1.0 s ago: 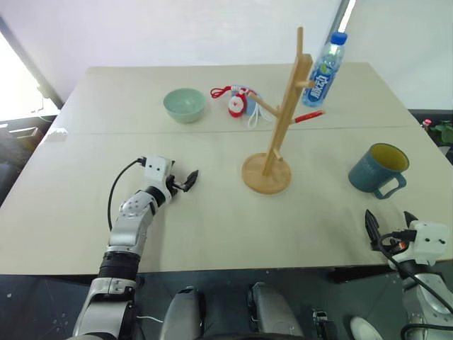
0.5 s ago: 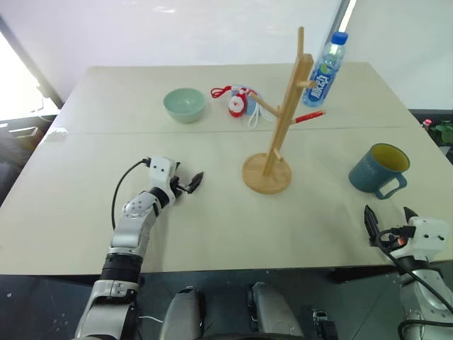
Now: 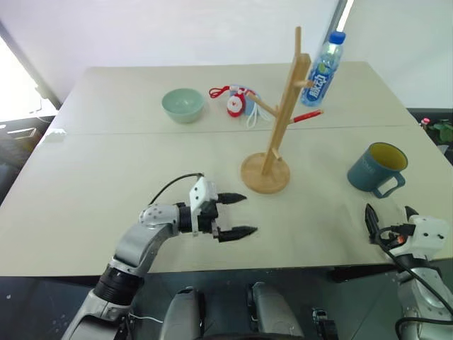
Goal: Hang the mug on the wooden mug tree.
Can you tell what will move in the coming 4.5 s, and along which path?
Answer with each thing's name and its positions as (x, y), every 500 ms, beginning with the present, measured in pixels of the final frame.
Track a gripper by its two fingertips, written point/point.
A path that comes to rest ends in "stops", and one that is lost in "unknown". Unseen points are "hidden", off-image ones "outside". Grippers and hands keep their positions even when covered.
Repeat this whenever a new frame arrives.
blue mug with yellow interior: (378, 169) (378, 169) (378, 168) (372, 170) (360, 177) (320, 166) (318, 140) (313, 142) (309, 145) (306, 147)
left gripper: (258, 229)/(247, 198) (268, 232)/(259, 198) (271, 232)/(261, 197) (272, 231)/(261, 196) (271, 229)/(260, 195) (257, 208)/(246, 176) (248, 196)/(235, 167) (246, 187)/(232, 157) (244, 178)/(230, 148) (243, 173)/(228, 142)
right gripper: (368, 203)/(406, 206) (377, 189)/(413, 197) (383, 185)/(402, 191) (386, 181)/(394, 183) (385, 176)/(391, 175) (341, 147)/(346, 142) (335, 118)/(338, 113) (324, 121)/(329, 106) (312, 123)/(319, 100) (305, 122)/(313, 91)

